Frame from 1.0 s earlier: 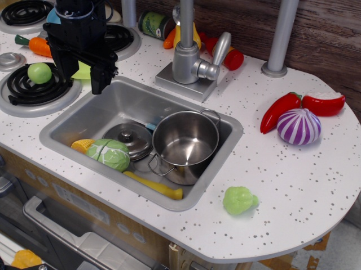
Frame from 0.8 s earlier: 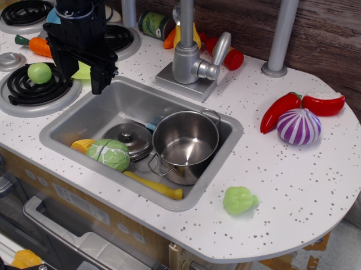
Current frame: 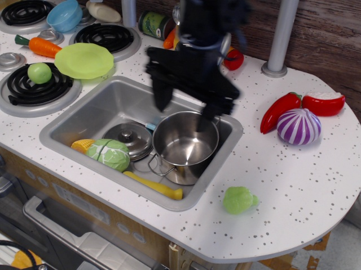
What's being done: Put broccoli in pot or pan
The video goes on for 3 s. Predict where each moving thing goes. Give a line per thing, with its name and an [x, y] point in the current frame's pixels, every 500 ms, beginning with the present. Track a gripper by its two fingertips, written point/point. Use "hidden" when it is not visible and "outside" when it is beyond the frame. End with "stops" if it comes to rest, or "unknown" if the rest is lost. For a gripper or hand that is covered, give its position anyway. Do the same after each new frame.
light green toy broccoli: [239, 200] [239, 200] [239, 200] [238, 200] [225, 187] [202, 157] [180, 127]
black robot gripper: [161, 110]/[200, 130] [234, 164]/[275, 186] [236, 182]/[275, 205] [216, 192]/[253, 213] [201, 188]/[235, 206] [184, 159]/[211, 175] [168, 129]/[187, 145]

